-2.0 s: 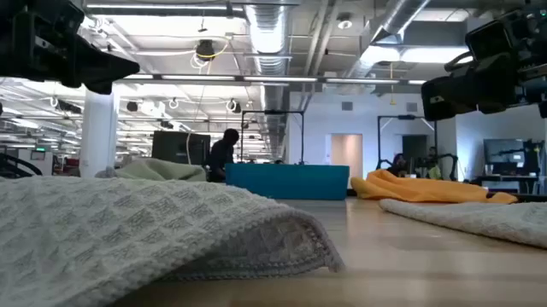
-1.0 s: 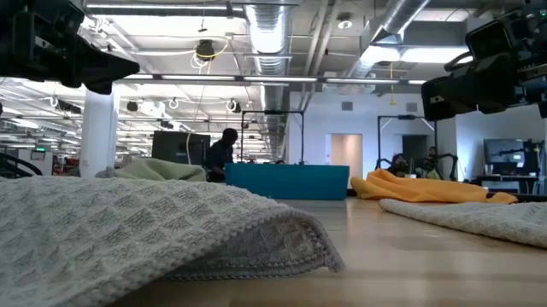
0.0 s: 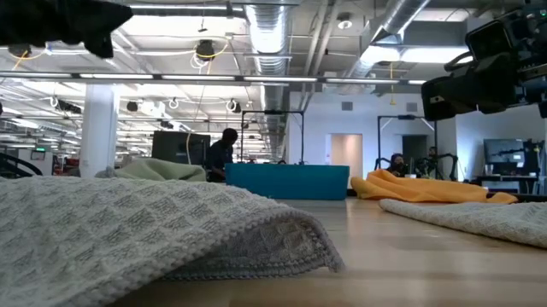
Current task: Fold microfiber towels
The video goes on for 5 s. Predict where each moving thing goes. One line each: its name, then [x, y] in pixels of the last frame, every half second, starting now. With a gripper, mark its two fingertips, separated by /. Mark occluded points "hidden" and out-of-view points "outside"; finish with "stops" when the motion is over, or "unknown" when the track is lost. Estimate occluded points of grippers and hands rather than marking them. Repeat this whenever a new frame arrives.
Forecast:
robot's left gripper: [135, 12]/[135, 12] [166, 34]/[166, 34] [158, 50]/[158, 50] [181, 54]/[181, 54] [251, 48]/[251, 48] [308, 75]/[308, 75] [330, 66]/[334, 60] [373, 124]/[381, 121] [380, 174]/[388, 177] [385, 187]/[395, 186] [380, 198]/[390, 198]
robot's right gripper: [440, 88]/[435, 90] [440, 88]/[435, 90] [442, 86]/[437, 88] [399, 59]/[398, 59] [421, 47]/[420, 47] [460, 38]/[459, 39] stops

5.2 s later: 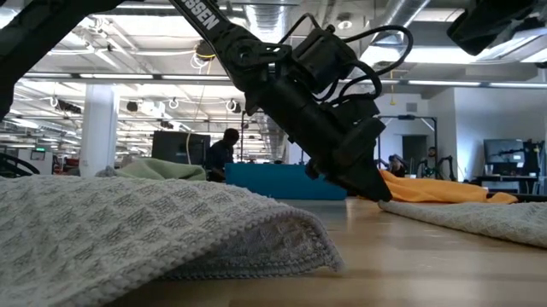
light grey waffle towel: [483, 218] [484, 218] [473, 218] [441, 216] [412, 213] [399, 210] [387, 207] [372, 207] [362, 215] [352, 224] [346, 228]
robot's left gripper: [380, 198]/[390, 198] [392, 212]/[402, 212] [385, 212]/[385, 212] [313, 157]/[313, 157] [286, 124]/[286, 124] [285, 122]/[284, 122] [256, 128]/[255, 128] [248, 91]/[248, 91] [194, 124]/[193, 123] [170, 158]/[170, 158] [174, 165]/[173, 167]
robot's right gripper: [460, 35]/[459, 35] [460, 35]/[459, 36] [460, 35]/[459, 36] [450, 51]/[448, 54] [376, 69]/[370, 74] [327, 119]/[320, 118] [308, 139]/[299, 137] [314, 150]/[309, 150] [362, 176]/[354, 177] [381, 177]/[372, 179] [383, 180]/[374, 180]

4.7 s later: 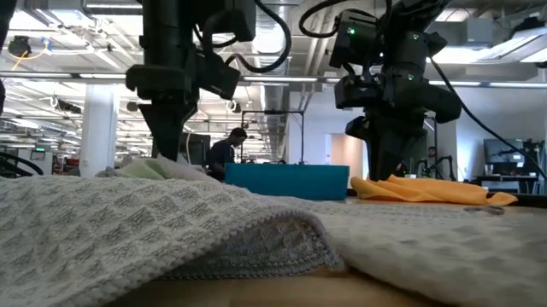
light grey waffle towel: [349, 227] [345, 229] [345, 229] [345, 229] [345, 229] [345, 229] [345, 228] [338, 222] [330, 213] [324, 207] [313, 193]
robot's left gripper: [171, 165]/[171, 165] [174, 165]/[172, 167] [223, 161]/[227, 162] [234, 193]/[241, 194] [239, 192]/[246, 193] [237, 205]/[243, 207] [244, 198]/[244, 198] [261, 153]/[261, 153] [271, 121]/[271, 121] [275, 109]/[275, 109] [260, 70]/[260, 70]
robot's right gripper: [382, 180]/[373, 180] [385, 180]/[376, 180] [390, 125]/[381, 127] [405, 108]/[394, 111] [406, 107]/[394, 111] [409, 109]/[399, 113] [412, 126]/[407, 131] [345, 134]/[342, 136] [302, 153]/[300, 152] [294, 153]/[292, 153] [316, 173]/[312, 173]

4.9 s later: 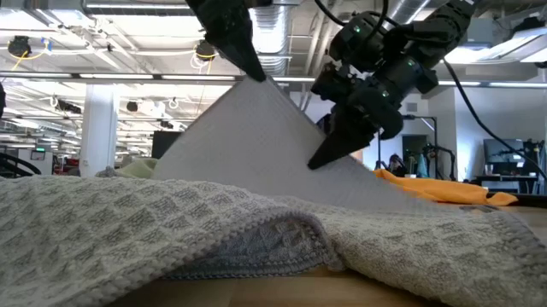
light grey waffle towel: [315, 194] [308, 188] [312, 185] [316, 183] [317, 144] [316, 107] [315, 104] [321, 129] [327, 154] [333, 176] [339, 179]
robot's left gripper: [263, 79]/[263, 79] [244, 65]/[244, 65] [242, 67]/[242, 67] [234, 72]/[234, 72] [243, 32]/[243, 32] outside [243, 9]/[243, 9] [202, 43]/[202, 43] [151, 110]/[151, 110] [183, 146]/[183, 146] [214, 152]/[214, 152]
robot's right gripper: [310, 168]/[306, 168] [359, 199]/[352, 200] [398, 212]/[388, 213] [400, 176]/[398, 176] [389, 81]/[389, 81] [377, 33]/[377, 33] [401, 45]/[401, 45] [454, 74]/[453, 74] [484, 121]/[483, 121] [466, 177]/[465, 178] [432, 181]/[432, 181]

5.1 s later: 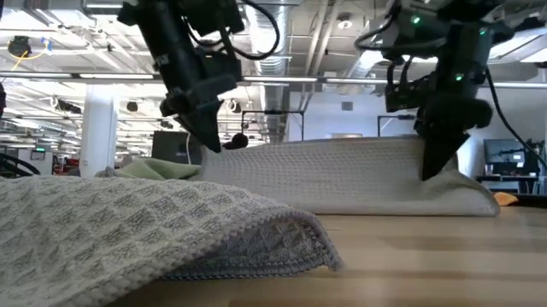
light grey waffle towel: [340, 179] [344, 181] [346, 191] [348, 201] [349, 203] [345, 203] [332, 200] [312, 195] [285, 186] [261, 182] [259, 189]
robot's left gripper: [217, 153]/[217, 153] [225, 155]/[225, 155] [220, 158]/[225, 159] [233, 146]/[237, 146] [232, 133]/[234, 132] [231, 132]/[232, 130] [227, 129]/[228, 126] [214, 130]/[217, 129] [195, 99]/[198, 96] [185, 88]/[188, 85] [183, 89]/[186, 86]
robot's right gripper: [427, 181]/[427, 180] [417, 181]/[417, 181] [404, 178]/[403, 177] [431, 170]/[416, 174] [474, 201]/[452, 198] [468, 222]/[453, 216] [419, 187]/[418, 187] [344, 159]/[344, 159] [268, 152]/[268, 152] [232, 144]/[232, 144] [224, 143]/[223, 141]

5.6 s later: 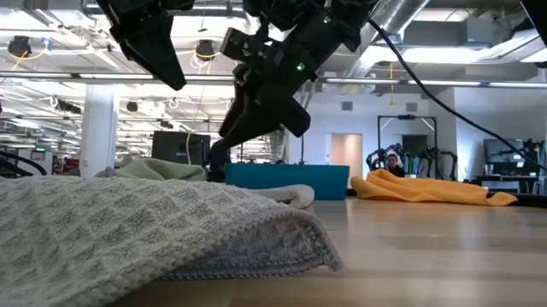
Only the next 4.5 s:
light grey waffle towel: [256, 197] [256, 197] [256, 197] [255, 197] [254, 197] [254, 196] [254, 193] [252, 189] [249, 187] [248, 185]
robot's left gripper: [182, 90]/[185, 87] [176, 93]/[179, 90] [174, 91]/[176, 88] [174, 90]/[176, 87] [172, 98]/[173, 95] [177, 134]/[170, 136] [193, 167]/[187, 175] [210, 175]/[207, 187] [216, 182]/[214, 196] [213, 195]/[212, 208]
robot's right gripper: [226, 145]/[221, 133] [313, 179]/[290, 173] [317, 200]/[293, 192] [305, 215]/[284, 201] [293, 206]/[292, 204] [291, 205]/[290, 204] [283, 187]/[283, 187] [281, 182]/[280, 182] [271, 171]/[270, 170] [270, 170]/[269, 169]

